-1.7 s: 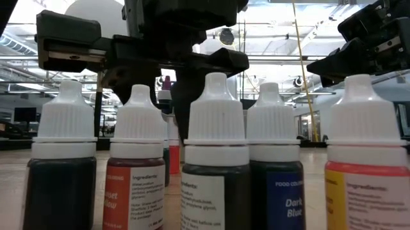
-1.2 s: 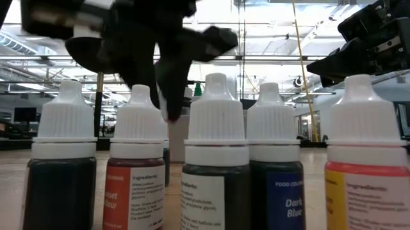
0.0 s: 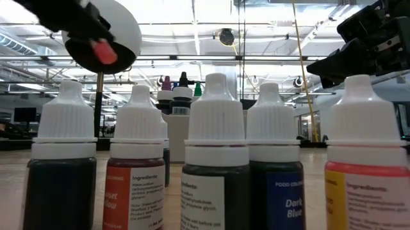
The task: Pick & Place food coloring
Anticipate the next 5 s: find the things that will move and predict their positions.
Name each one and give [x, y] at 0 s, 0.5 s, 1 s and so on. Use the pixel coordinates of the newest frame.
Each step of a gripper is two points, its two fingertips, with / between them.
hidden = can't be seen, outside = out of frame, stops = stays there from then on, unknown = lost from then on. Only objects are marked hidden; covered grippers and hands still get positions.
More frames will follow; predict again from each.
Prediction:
red food coloring bottle: [99, 45] [166, 15] [228, 69] hidden hidden hidden hidden hidden hidden hidden hidden
robot's left gripper: [115, 39]/[111, 35] [180, 9]/[179, 6] [245, 66]/[246, 66] [244, 110]/[245, 111] [242, 134]/[243, 135] [242, 135]/[243, 137] [241, 125]/[243, 128] [200, 26]/[199, 18] outside [91, 8]/[91, 8] [94, 36]/[94, 35]

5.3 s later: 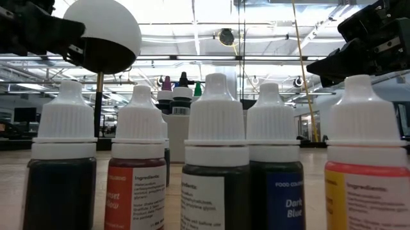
dark teal food coloring bottle: [159, 149] [159, 149] [159, 149] [159, 149] [159, 149] [159, 149] [160, 137] [161, 117] [162, 97] [230, 20] [289, 37]
robot's left gripper: [84, 26]/[84, 26] [88, 25]/[88, 25] [91, 44]/[89, 42] [92, 45]/[89, 43] [92, 41]/[89, 39] [92, 42]/[89, 39] [92, 42]/[89, 39] [92, 42]/[89, 39] [92, 42]/[89, 40] [92, 46]/[89, 43] [92, 46]/[89, 44]
robot's right gripper: [307, 67]/[307, 67] [307, 67]/[307, 67] [300, 60]/[300, 60] [229, 41]/[229, 41] [138, 19]/[138, 20] [124, 42]/[118, 54] [160, 115]/[141, 116] [162, 141]/[148, 136] [162, 120]/[157, 120] outside [295, 34]/[293, 37]

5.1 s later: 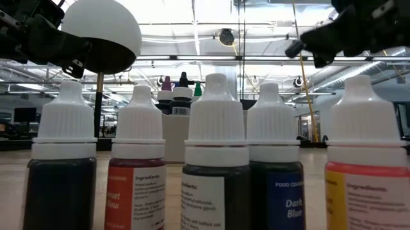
dark teal food coloring bottle: [299, 46] [275, 45] [242, 62] hidden hidden hidden hidden hidden hidden hidden hidden
robot's left gripper: [92, 46]/[89, 43] [93, 47]/[90, 44] [93, 46]/[90, 44] [93, 46]/[90, 44] [93, 47]/[90, 45] [93, 47]/[90, 45] [93, 47]/[90, 45] [93, 50]/[90, 47] [78, 70]/[78, 69] [101, 85]/[101, 85] [152, 118]/[152, 118]
robot's right gripper: [297, 40]/[295, 43] [289, 44]/[287, 46] [237, 58]/[237, 60] [222, 104]/[222, 104] [218, 128]/[218, 127] [215, 131]/[215, 130] [214, 110]/[215, 111] [241, 47]/[241, 47] [257, 101]/[257, 101] [258, 112]/[258, 112] [254, 128]/[254, 128]

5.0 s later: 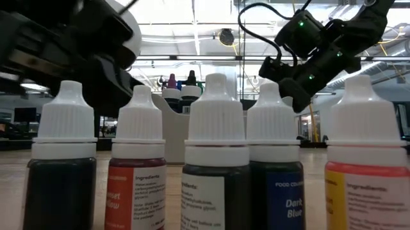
robot's left gripper: [152, 118]/[152, 118] [162, 131]/[162, 131] [157, 133]/[157, 132] [152, 129]/[151, 129] [151, 101]/[149, 100] outside outside outside outside [28, 125]/outside [28, 129]/outside
robot's right gripper: [254, 128]/[254, 128] [254, 128]/[254, 128] [256, 129]/[256, 129] [258, 131]/[258, 131] [273, 88]/[273, 88] [327, 25]/[327, 25] [336, 32]/[336, 32] [336, 29]/[336, 29] stops

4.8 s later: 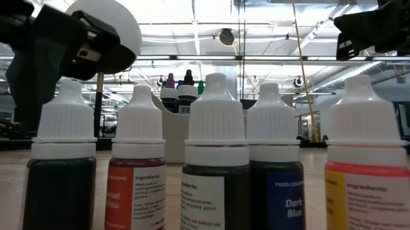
red food coloring bottle: hidden hidden hidden hidden hidden [45, 17] hidden hidden [249, 56] [249, 106] hidden
robot's left gripper: [37, 130]/outside outside outside outside outside [58, 14]/[44, 9] outside outside [266, 82]/[267, 81] [261, 104]/[262, 104] [259, 113]/[259, 114]
robot's right gripper: [336, 27]/[336, 27] [336, 27]/[336, 27] [336, 27]/[336, 27] [336, 27]/[336, 27] [336, 28]/[336, 28] [336, 31]/[336, 31] [332, 30]/[332, 30] [329, 34]/[329, 34] stops

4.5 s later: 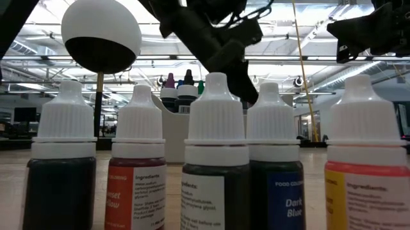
robot's left gripper: [261, 104]/[262, 104] [259, 113]/[259, 114] [262, 111]/[262, 112] [260, 126]/[260, 128] [259, 127]/[260, 129] [263, 111]/[263, 114] outside outside [101, 21]/[101, 21] [98, 28]/[98, 28] [91, 51]/[91, 51]

